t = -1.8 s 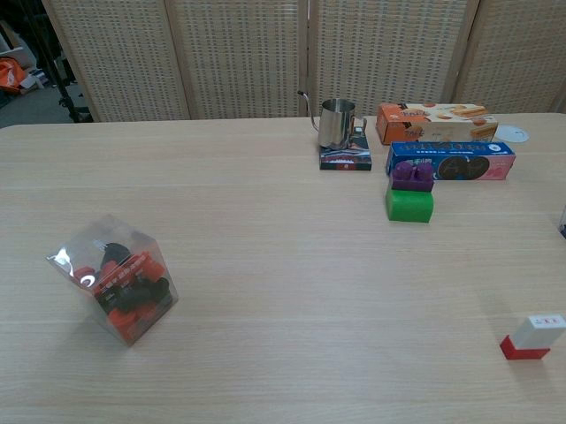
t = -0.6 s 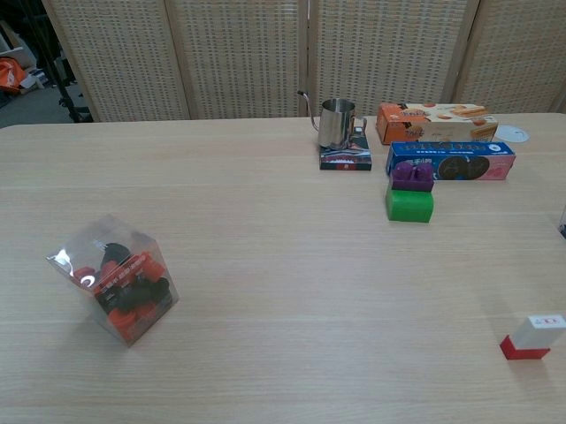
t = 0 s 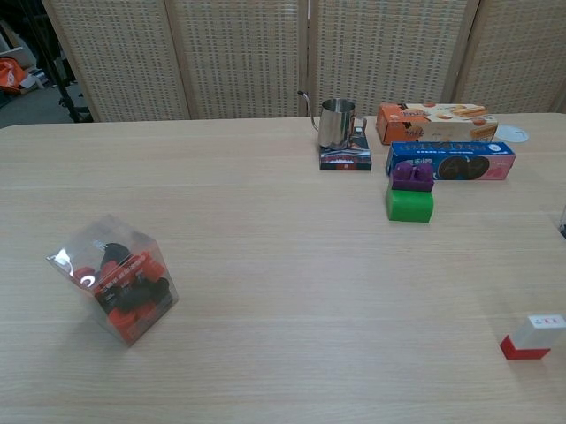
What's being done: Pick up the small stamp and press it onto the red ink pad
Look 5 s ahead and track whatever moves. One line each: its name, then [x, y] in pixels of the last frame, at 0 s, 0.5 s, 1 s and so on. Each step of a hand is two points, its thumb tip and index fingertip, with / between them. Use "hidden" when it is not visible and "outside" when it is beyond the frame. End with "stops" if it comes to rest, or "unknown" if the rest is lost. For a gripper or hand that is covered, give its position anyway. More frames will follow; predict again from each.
small white stamp with red base: [532, 337] [532, 337] [532, 337] [532, 337] [532, 337] [532, 337] [532, 337] [530, 327] [552, 253] hidden hidden
right robot hand: outside outside outside [564, 330]/[539, 298] [557, 338]/[528, 307] [556, 342]/[528, 312] [556, 340]/[534, 317] [552, 324]/[539, 309] outside outside outside

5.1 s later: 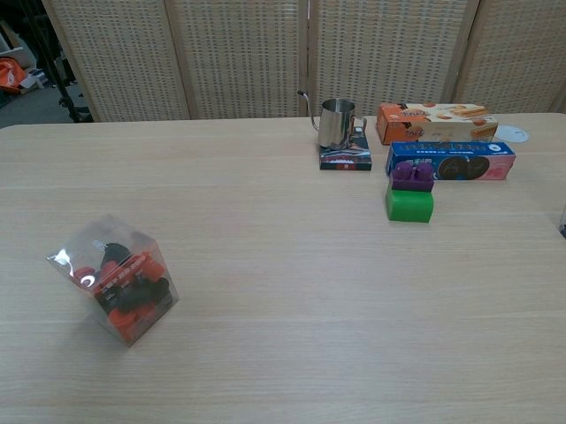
small white stamp with red base: hidden hidden hidden hidden hidden hidden hidden [562, 281] [561, 289] [560, 297] [560, 301]

